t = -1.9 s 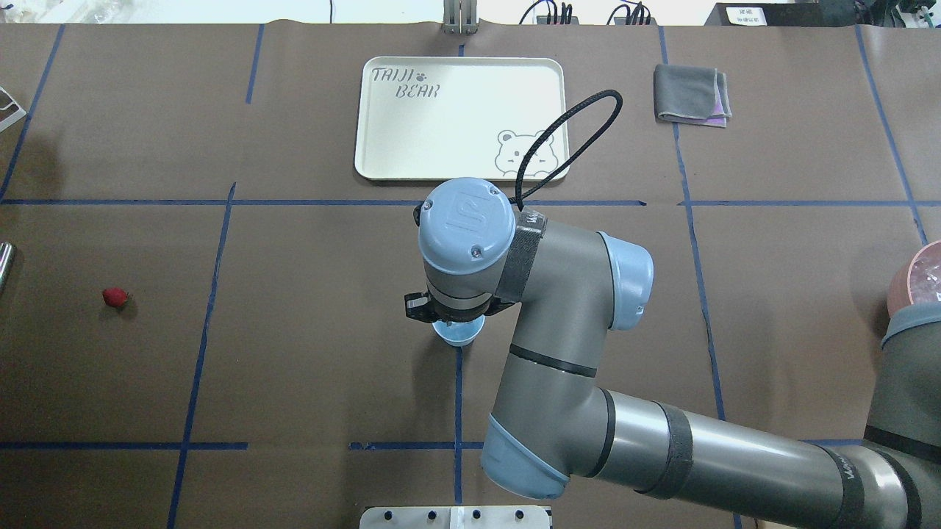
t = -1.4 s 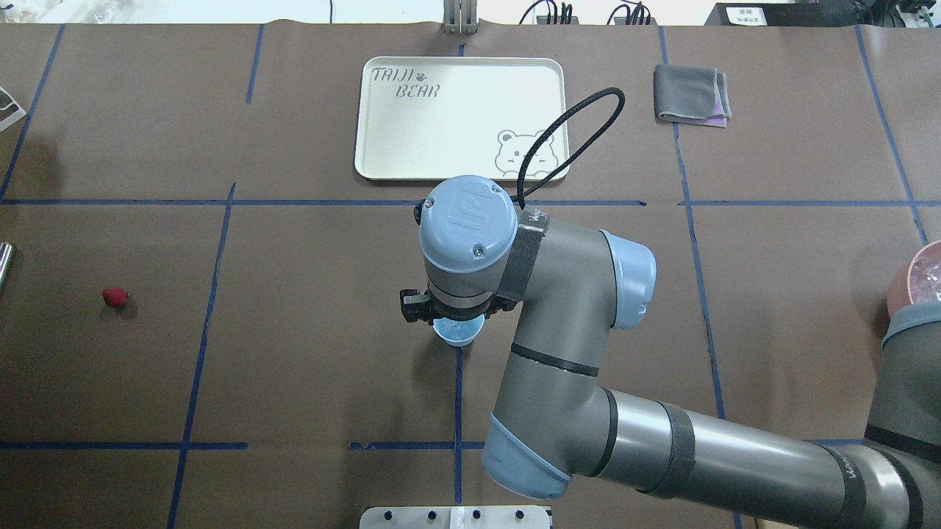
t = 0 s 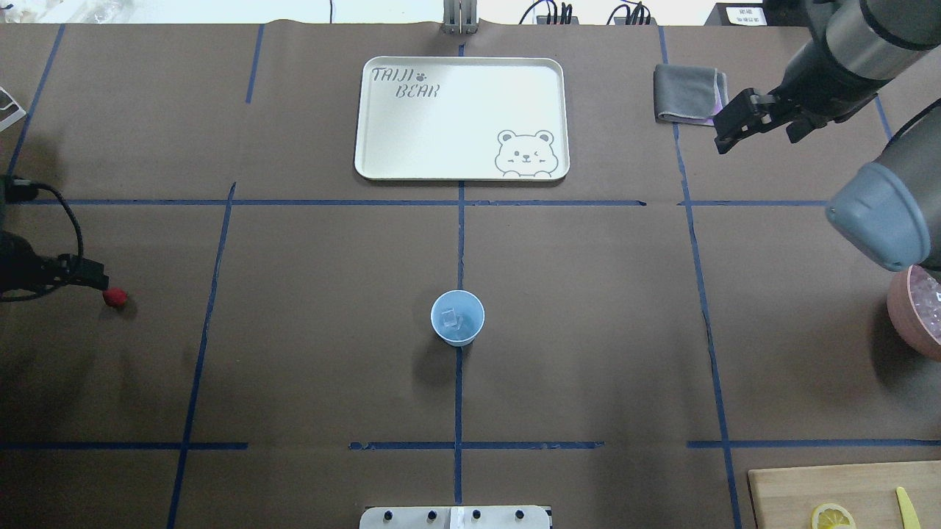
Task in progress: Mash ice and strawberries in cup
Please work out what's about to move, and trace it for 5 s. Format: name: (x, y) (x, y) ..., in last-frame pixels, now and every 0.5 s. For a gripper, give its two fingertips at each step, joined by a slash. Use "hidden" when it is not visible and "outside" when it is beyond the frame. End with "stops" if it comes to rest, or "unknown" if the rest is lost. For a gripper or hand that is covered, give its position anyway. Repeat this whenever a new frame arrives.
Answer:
robot's left gripper: (50, 287)/(107, 285) (89, 306)/(144, 304) (88, 307)/(141, 305) (85, 305)/(137, 303) (86, 298)/(135, 296) (88, 295)/(135, 292) (94, 292)/(139, 290) (98, 293)/(133, 290) (95, 294)/(129, 292) (99, 294)/(128, 292) (106, 293)/(124, 292)
robot's right gripper: (728, 148)/(794, 137) (819, 152)/(884, 138) (827, 153)/(893, 139) stops

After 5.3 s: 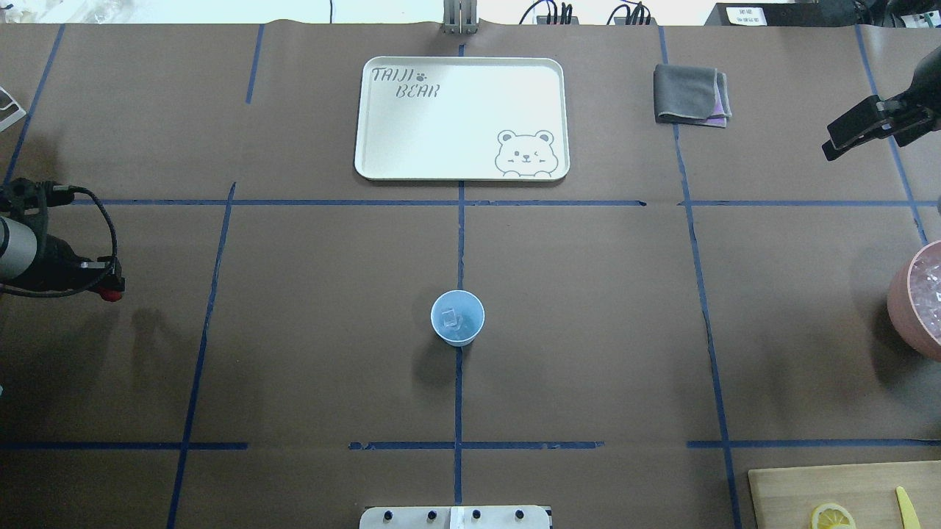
red strawberry: (110, 292) (165, 262) (281, 274) (384, 302) (432, 318) (452, 329) (459, 328) stops
robot's left gripper: (105, 286)/(123, 284) (152, 249)/(171, 246) (276, 272)/(296, 269) (379, 297)/(399, 294) (422, 320)/(442, 318) (441, 326)/(460, 323) (448, 323)/(467, 321) (435, 321)/(475, 317) (400, 302)/(451, 297) (264, 258)/(329, 262) (116, 208)/(184, 221)
robot's right gripper: (830, 153)/(895, 140) (882, 162)/outside outside outside outside outside outside outside outside outside outside

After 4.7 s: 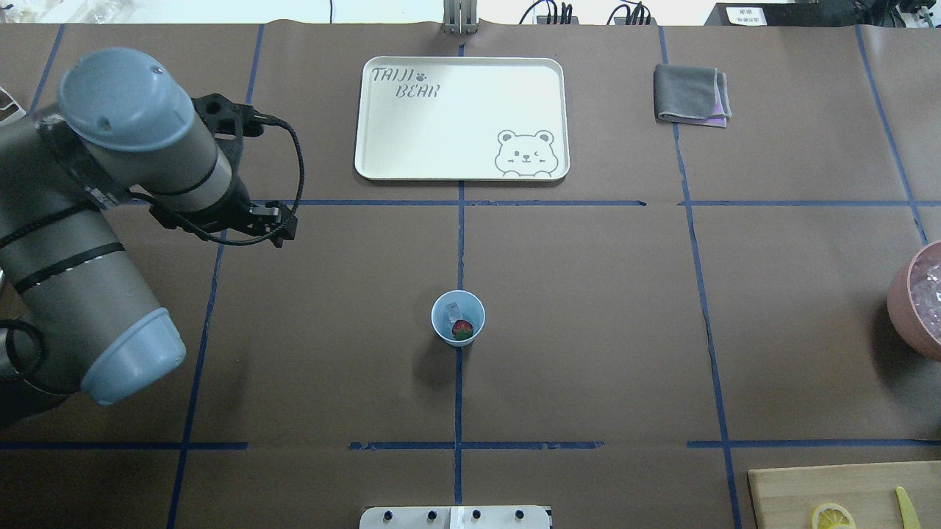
robot's left gripper: (205, 232)/(271, 240) (40, 200)/(110, 215) outside/(6, 235) outside/(9, 239) outside/(6, 244) outside/(6, 245) outside/(15, 254) outside/(26, 260) outside/(24, 262) outside/(23, 265) outside/(19, 268)

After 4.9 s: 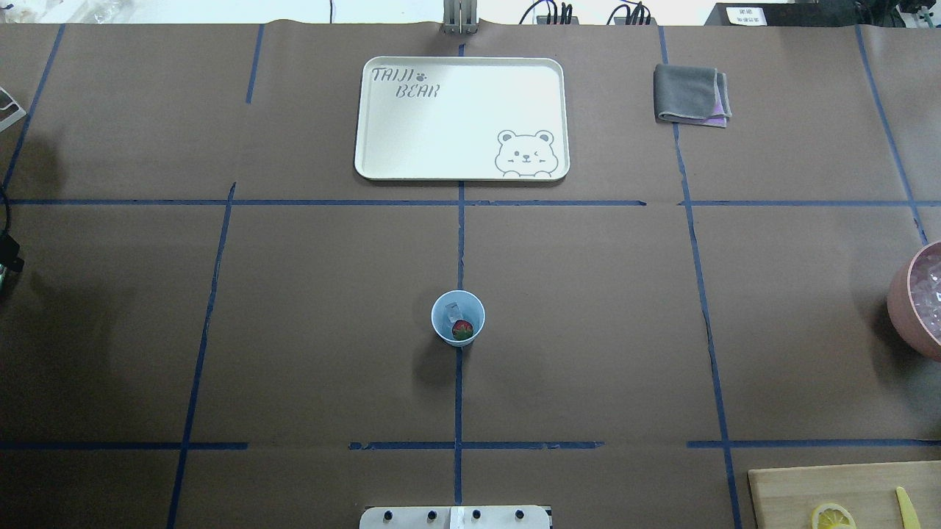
steel muddler with black tip: (2, 269) (4, 275) (6, 281) (21, 266) (47, 226) (68, 176) (117, 151) (208, 153) (293, 163) (354, 203) (415, 242)
robot's left gripper: outside/(20, 267) outside/(12, 271) outside/(12, 266) (16, 239)/(33, 240) (53, 189)/(69, 192) (72, 133)/(89, 137) (76, 95)/(95, 101) (182, 105)/(199, 110) (300, 110)/(318, 117) (369, 157)/(389, 164) (400, 209)/(421, 217)

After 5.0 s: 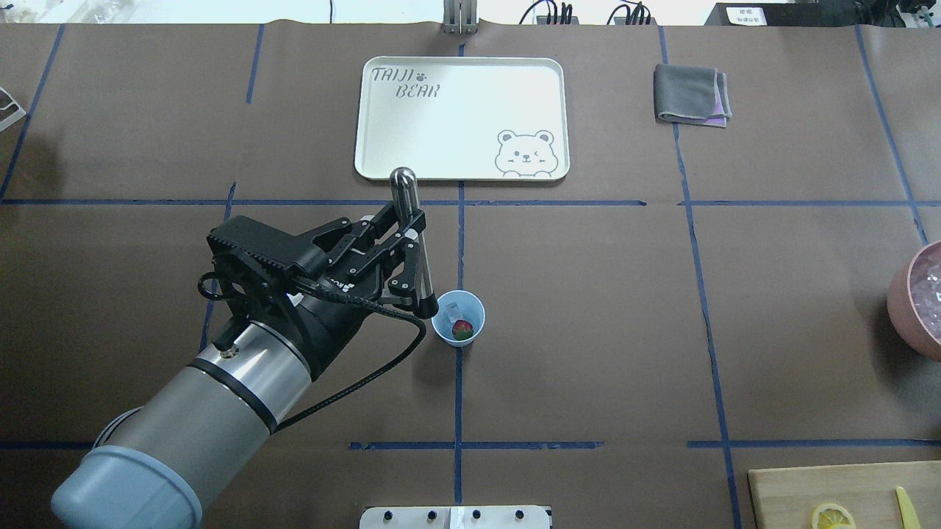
steel muddler with black tip: (415, 242) (429, 254) (444, 265) (450, 264) (454, 260) (456, 258) (454, 264) (453, 272) stops
robot's left gripper: (400, 209)/(421, 217) (421, 226)/(441, 236) (440, 241)/(457, 254) (436, 229)/(451, 242) (445, 228)/(460, 241) (446, 230)/(461, 243) (444, 236)/(458, 249) (444, 244)/(458, 257) stops

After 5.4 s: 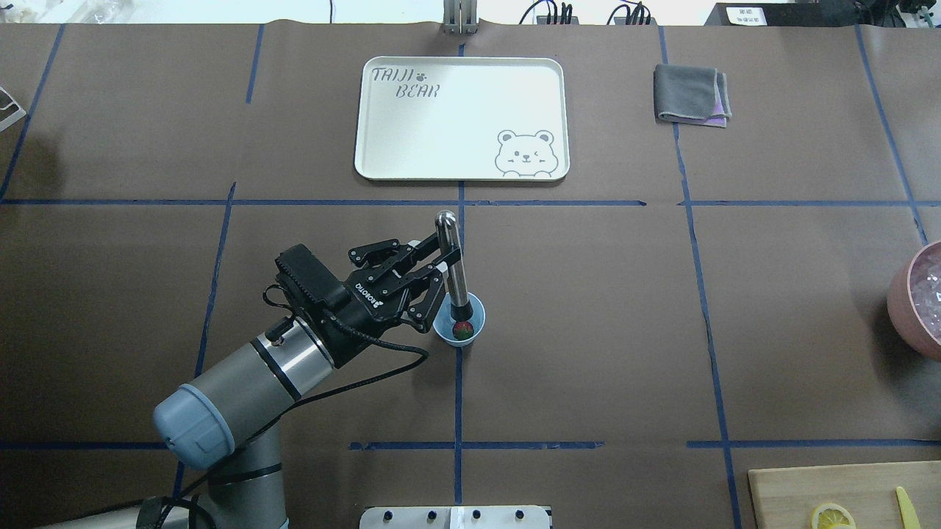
steel muddler with black tip: (454, 267) (383, 208) (312, 149) (239, 113) (155, 158) (72, 202) (3, 240) hidden hidden hidden (0, 235)
robot's left gripper: (444, 238)/(458, 250) (433, 178)/(448, 190) (353, 94)/(369, 102) (214, 63)/(230, 67) (113, 132)/(131, 133) (26, 202)/(44, 204) outside/(0, 251) outside outside outside outside

